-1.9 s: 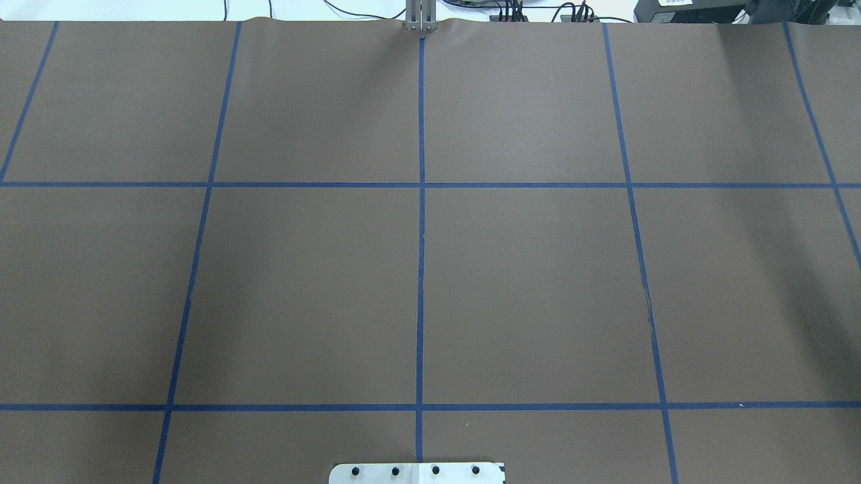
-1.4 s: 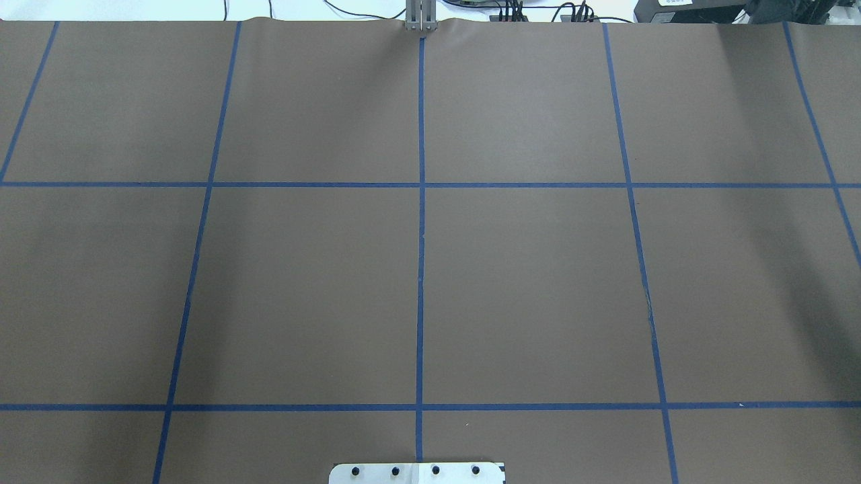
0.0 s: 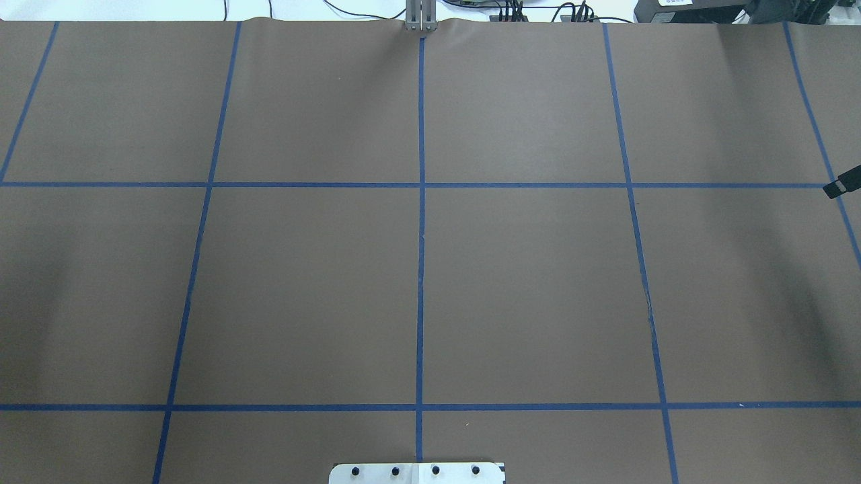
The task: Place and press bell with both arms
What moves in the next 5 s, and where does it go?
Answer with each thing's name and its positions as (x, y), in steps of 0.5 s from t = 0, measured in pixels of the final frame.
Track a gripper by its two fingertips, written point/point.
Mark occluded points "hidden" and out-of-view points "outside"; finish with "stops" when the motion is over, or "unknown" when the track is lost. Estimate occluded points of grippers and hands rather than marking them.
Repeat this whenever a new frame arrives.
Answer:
light blue bell: hidden hidden hidden hidden hidden hidden hidden (42, 324) (153, 299) (340, 257) (409, 250)
robot's left gripper: outside outside outside outside outside outside outside outside (156, 285)/(196, 287) (348, 251)/(388, 249) (403, 256)/(440, 254)
robot's right gripper: (835, 193)/outside (828, 198)/outside (827, 200)/outside (825, 202)/outside (822, 205)/(860, 187) (815, 207)/(854, 190) (812, 207)/(851, 192) (809, 203)/(849, 187) (807, 198)/(846, 180) stops

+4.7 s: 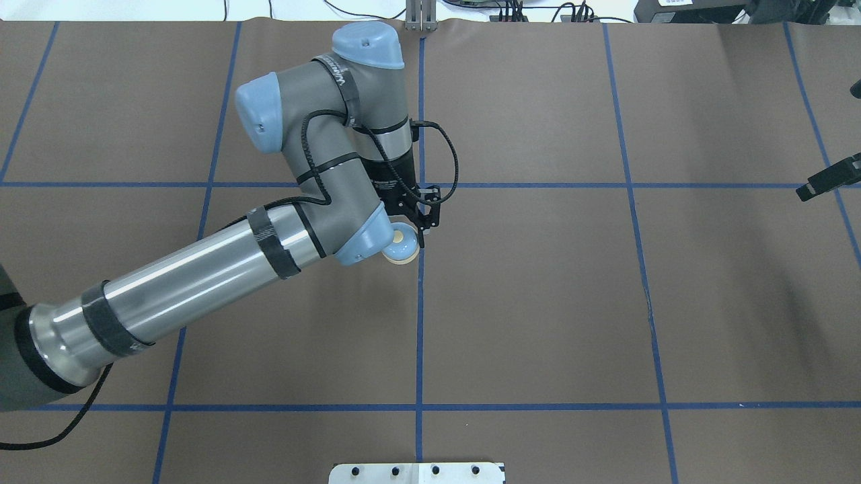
light blue bell: (400, 243) (413, 253) (425, 262) stops
robot's left gripper: (380, 248)/(418, 246) (406, 260)/(442, 258) (408, 265)/(444, 264) (405, 267)/(440, 266) (398, 268)/(447, 267) (387, 239)/(438, 236) (270, 253)/(322, 249) (143, 257)/(194, 260) (109, 259)/(161, 263) stops
robot's right gripper: (807, 195)/(849, 180) (807, 195)/(850, 180) (807, 198)/(849, 183) (806, 199)/(848, 185) (798, 193)/(841, 179) (734, 166)/(779, 158) (599, 172)/(649, 172) (465, 232)/(501, 237) (441, 260)/(441, 260) (426, 257)/(426, 257) (420, 255)/(420, 255)

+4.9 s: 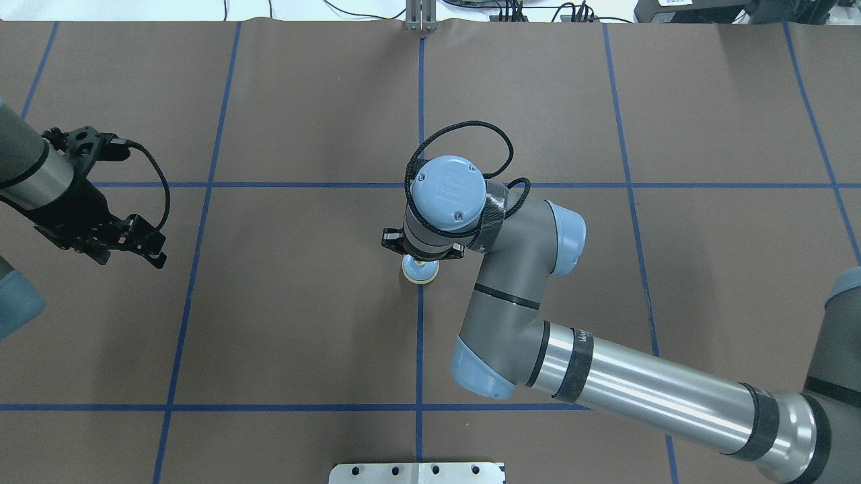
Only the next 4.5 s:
robot's left gripper: (109, 259)/(161, 263) (110, 259)/(163, 263) (107, 257)/(159, 261) (68, 238)/(120, 244) outside/(18, 226) outside outside outside outside outside
robot's right gripper: (419, 255)/(419, 255) (422, 256)/(422, 256) (472, 234)/(472, 234) (646, 199)/(646, 199) (826, 191)/(833, 190) outside outside outside stops

